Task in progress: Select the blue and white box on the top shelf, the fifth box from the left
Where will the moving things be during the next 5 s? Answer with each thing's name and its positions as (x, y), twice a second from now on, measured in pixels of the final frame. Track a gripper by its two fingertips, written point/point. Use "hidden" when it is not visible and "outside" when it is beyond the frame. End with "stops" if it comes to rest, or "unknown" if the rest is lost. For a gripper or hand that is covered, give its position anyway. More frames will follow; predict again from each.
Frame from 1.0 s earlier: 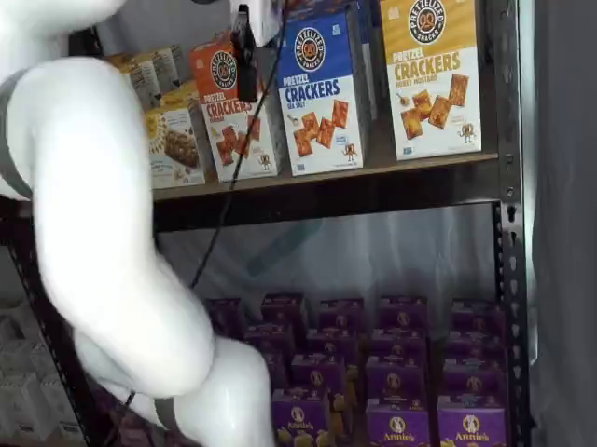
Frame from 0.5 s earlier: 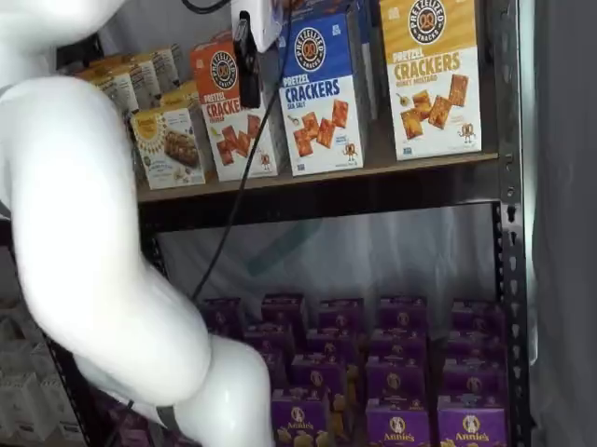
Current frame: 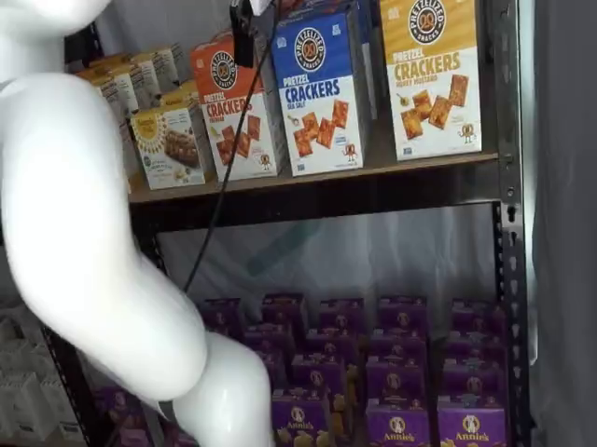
blue and white pretzel crackers box: (320, 91) (320, 91) (320, 91) (320, 91) (320, 91) (319, 93) (318, 94) (316, 94) (315, 94) (309, 97) (299, 110)
robot gripper: (243, 66)/(254, 61) (250, 34)/(264, 31) (273, 38)/(288, 33) (287, 43)/(301, 37) (293, 51)/(306, 43) (295, 58)/(306, 50) (295, 65)/(305, 56) (296, 69)/(305, 59) (297, 70)/(305, 61) (291, 69)/(300, 61) (280, 81)/(290, 73)

